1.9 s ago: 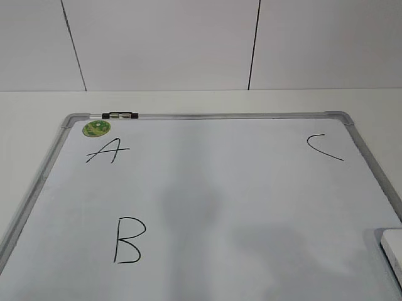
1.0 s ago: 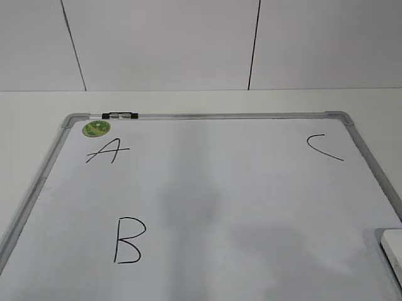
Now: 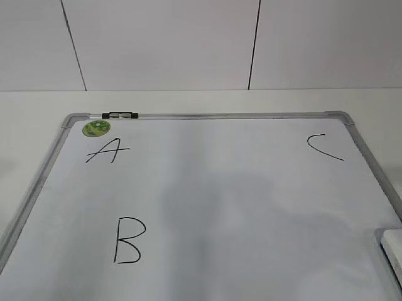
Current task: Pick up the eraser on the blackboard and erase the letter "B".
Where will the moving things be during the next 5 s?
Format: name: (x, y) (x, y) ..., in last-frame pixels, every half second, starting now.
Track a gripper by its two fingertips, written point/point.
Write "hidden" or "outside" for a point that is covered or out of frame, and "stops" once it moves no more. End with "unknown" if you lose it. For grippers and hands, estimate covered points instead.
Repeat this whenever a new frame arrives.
robot's left gripper: outside outside (19, 105)/(34, 105) (53, 115)/(66, 115) (63, 130)/(75, 130) (66, 132)/(78, 132) (68, 132)/(80, 132) (70, 134)/(82, 134) (73, 135)/(80, 135) (76, 135)/(77, 135) (75, 135)/(76, 135)

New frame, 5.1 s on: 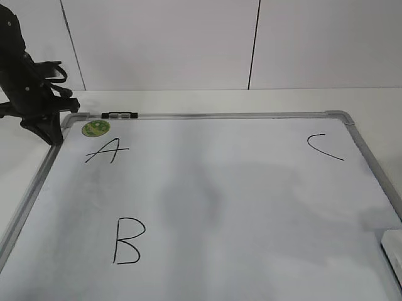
white eraser: (401, 262) (401, 262) (401, 262) (401, 262) (401, 262) (401, 262) (401, 262) (401, 229) (382, 204) (305, 203) (228, 202)
robot's right gripper: outside outside outside outside (400, 278)/outside (401, 282)/outside outside outside (386, 208)/outside (274, 190)/(310, 179) (186, 189)/(218, 174)

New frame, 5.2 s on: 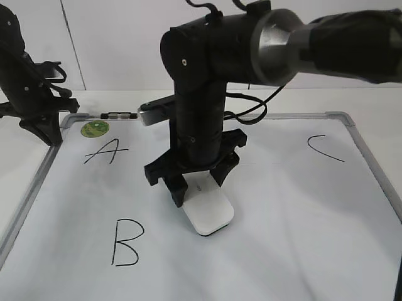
white eraser: (203, 202) (193, 217) (152, 248) (81, 293) (115, 256) (160, 207) (106, 264) (101, 272) (153, 215) (179, 186) (211, 151)
robot's right gripper: (179, 198)/(210, 183) (176, 212)/(207, 195) (126, 264)/(161, 236) outside/(84, 292) (87, 261)/(125, 236) (141, 206)/(173, 191) (79, 275)/(116, 243) outside/(91, 272) (140, 209)/(170, 191) (158, 192)/(187, 177) (172, 141)/(204, 128)

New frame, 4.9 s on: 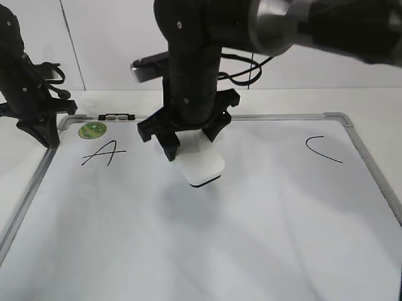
white eraser: (195, 156) (259, 138) (313, 153) (363, 175) (380, 191) (377, 199) stops
robot's right gripper: (172, 157)/(202, 142) (224, 122)/(258, 114) (342, 168)/(385, 166) (372, 174)/outside (356, 187)/(392, 185) (356, 199)/(390, 196) (355, 200)/(390, 197) (355, 200)/(390, 197) (355, 206)/(398, 203) (360, 176)/outside (349, 141)/(390, 144)

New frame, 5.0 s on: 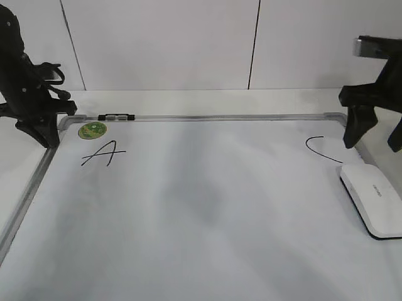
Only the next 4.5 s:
robot's left gripper: (70, 139)/(73, 139) (59, 137)/(72, 138) (38, 78)/(51, 78) outside outside stops
robot's right gripper: (348, 144)/(388, 147) (372, 102)/outside outside outside stops

